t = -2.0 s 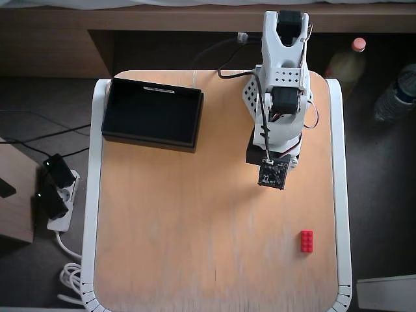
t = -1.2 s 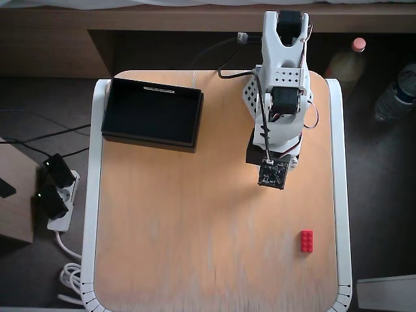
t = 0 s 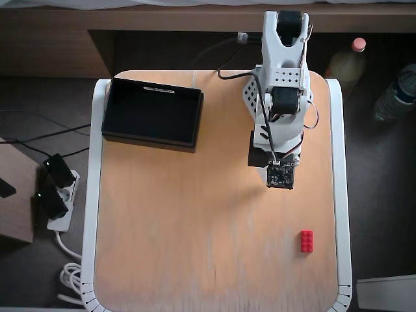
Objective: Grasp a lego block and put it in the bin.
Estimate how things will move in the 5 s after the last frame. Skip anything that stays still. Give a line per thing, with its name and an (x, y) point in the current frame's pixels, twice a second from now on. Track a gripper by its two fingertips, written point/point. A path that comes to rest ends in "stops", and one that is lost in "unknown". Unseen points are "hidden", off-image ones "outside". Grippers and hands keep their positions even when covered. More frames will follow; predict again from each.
white robot gripper: (266, 183)/(273, 183) (265, 182)/(273, 182) (266, 183)/(274, 183) (267, 195)/(275, 196) (271, 209)/(284, 211) (286, 216)/(309, 220) (293, 224)/(320, 228) (295, 230)/(321, 234) (297, 235)/(322, 239) (299, 240)/(322, 244) (300, 241)/(318, 243)

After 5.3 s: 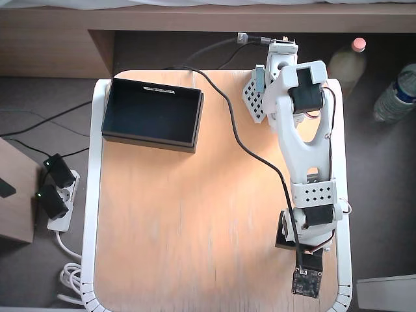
red lego block: (307, 242) (280, 231) (253, 219) (226, 208) (192, 164) (172, 132) (162, 106) (151, 104) (146, 106) (149, 114) (151, 118)
white robot gripper: (301, 241)/(315, 243) (274, 229)/(287, 233) (247, 216)/(260, 222) (220, 204)/(232, 212) (188, 159)/(196, 170) (170, 126)/(174, 138) (161, 100)/(163, 112) (150, 98)/(152, 110) (146, 101)/(148, 113) (146, 101)/(145, 118) (141, 105)/(137, 124)

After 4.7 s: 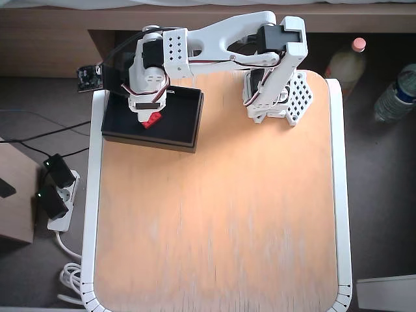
white robot gripper: (146, 101)/(143, 120) (137, 109)/(133, 126) (141, 137)/(143, 146) (185, 179)/(192, 182) (245, 198)/(254, 198) (255, 202)/(263, 202) (263, 203)/(270, 203) (263, 204)/(270, 203) (264, 195)/(271, 195) (264, 188)/(271, 188) (264, 180)/(272, 181)

